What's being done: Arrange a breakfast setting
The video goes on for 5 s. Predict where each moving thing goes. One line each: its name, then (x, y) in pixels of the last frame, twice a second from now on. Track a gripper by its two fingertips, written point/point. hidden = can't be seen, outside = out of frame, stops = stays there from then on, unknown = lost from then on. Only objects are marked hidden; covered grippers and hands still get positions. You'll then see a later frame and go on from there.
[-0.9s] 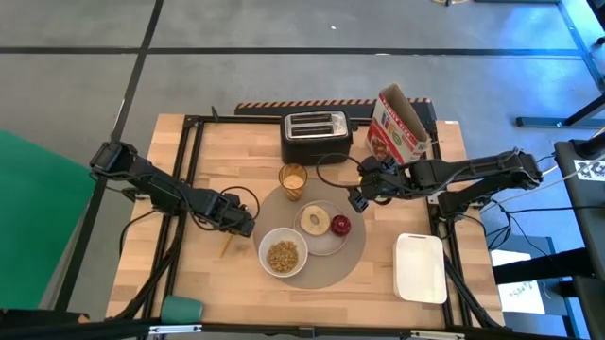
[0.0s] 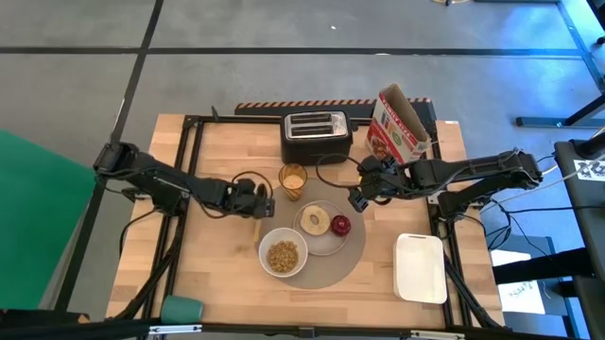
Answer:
spoon with wooden handle: (259, 217) (267, 215) (271, 212) stops
robot's left gripper: (260, 209)/(262, 210) (268, 210)/(270, 211) (268, 212)/(274, 212) (261, 200)/(269, 202) (252, 158)/(253, 163) (238, 178)/(238, 179) (232, 184)/(232, 184) (237, 191)/(237, 191) (239, 197)/(239, 197) (238, 202)/(238, 202) (238, 202)/(238, 202)
robot's right gripper: (348, 187)/(364, 170) (348, 188)/(364, 171) (347, 187)/(364, 171) (347, 175)/(359, 157) (373, 157)/(373, 155) (389, 177)/(389, 177) (385, 192)/(385, 192) (388, 193)/(388, 193) (383, 196)/(383, 196) (381, 190)/(381, 190) (381, 191)/(381, 191)

